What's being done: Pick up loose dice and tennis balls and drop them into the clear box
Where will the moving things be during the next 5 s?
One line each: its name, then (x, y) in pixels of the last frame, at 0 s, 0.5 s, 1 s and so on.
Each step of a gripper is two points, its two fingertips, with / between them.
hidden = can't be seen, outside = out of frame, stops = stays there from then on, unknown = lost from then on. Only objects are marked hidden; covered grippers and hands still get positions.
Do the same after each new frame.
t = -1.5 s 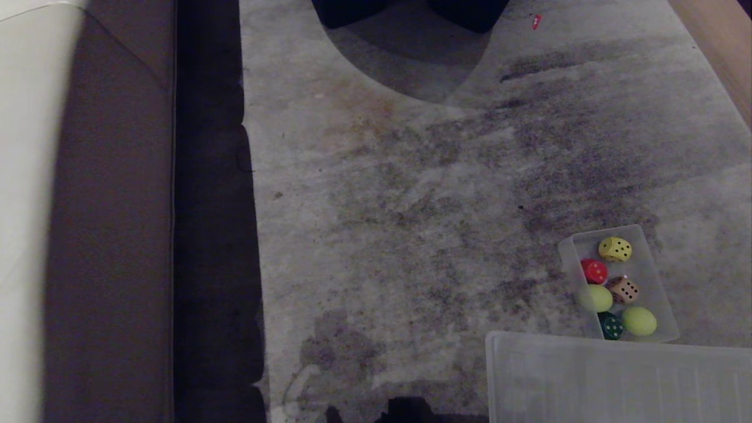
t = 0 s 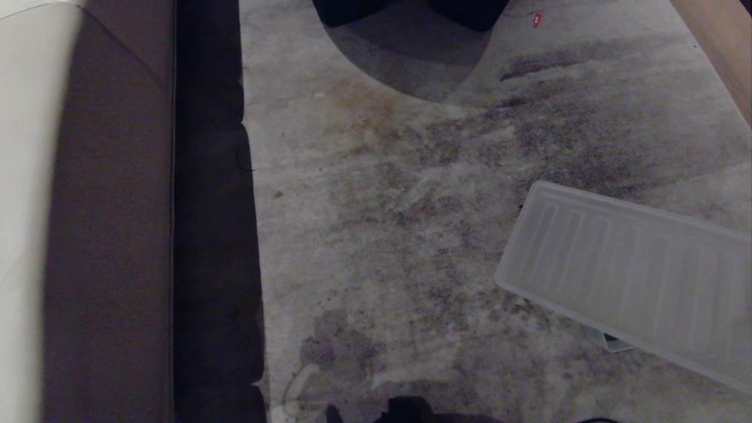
translucent plastic box lid: (650, 280) (644, 252) (639, 224) (635, 223) (633, 239) (628, 254) (622, 269) (624, 280) (630, 290) stops
robot's right gripper: outside (738, 260)/(739, 262) (713, 253)/(714, 254) (697, 264)/(698, 265) (683, 290)/(683, 292) (666, 314)/(666, 315) (644, 335)/(645, 336) (658, 340)/(658, 341) (655, 358)/(656, 359) (649, 356)/(650, 357) (652, 348)/(652, 349)

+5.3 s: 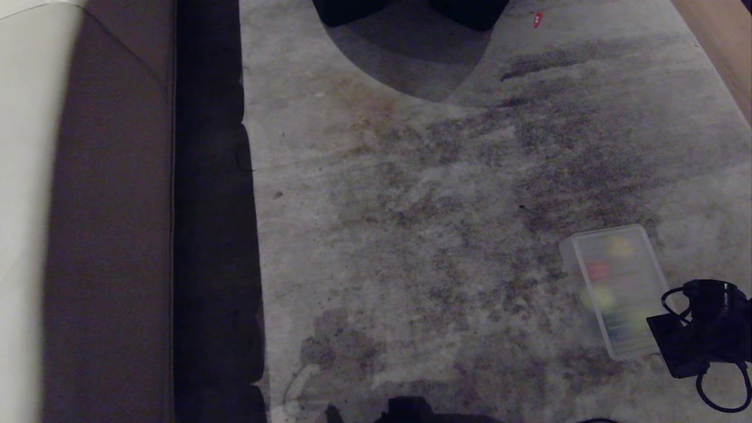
robot's right gripper: (648, 338)/(657, 355) (643, 327)/(663, 364) (638, 311)/(665, 353) (632, 346)/(634, 348) (619, 353)/(620, 354) (605, 345)/(606, 345) (603, 338)/(604, 339) (607, 332)/(608, 332) (598, 335)/(599, 336) (595, 331)/(596, 331) (598, 325)/(598, 325)

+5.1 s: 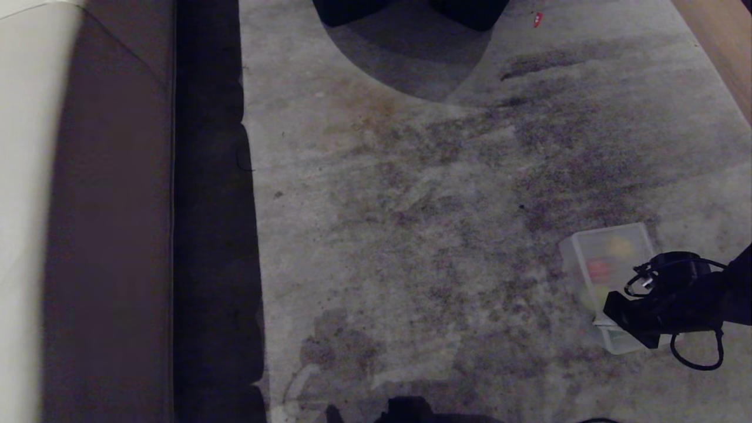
translucent plastic box lid: (626, 287) (626, 287) (626, 287) (626, 287) (626, 287) (626, 287) (626, 287) (626, 287) (623, 289) (613, 299) (604, 312)
robot's right gripper: (598, 324)/(599, 325) (598, 322)/(599, 323) (627, 294)/(628, 295) (695, 336)/(696, 336) outside outside outside stops

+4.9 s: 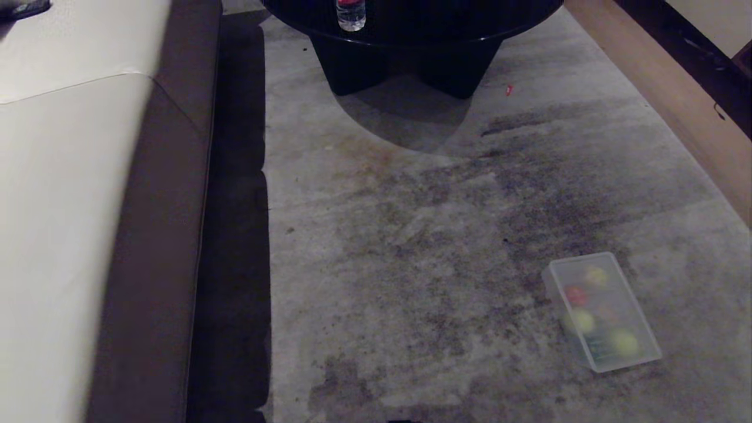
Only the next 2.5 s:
translucent plastic box lid: (605, 310) (597, 323) (591, 338) (587, 354) (584, 372) (581, 390)

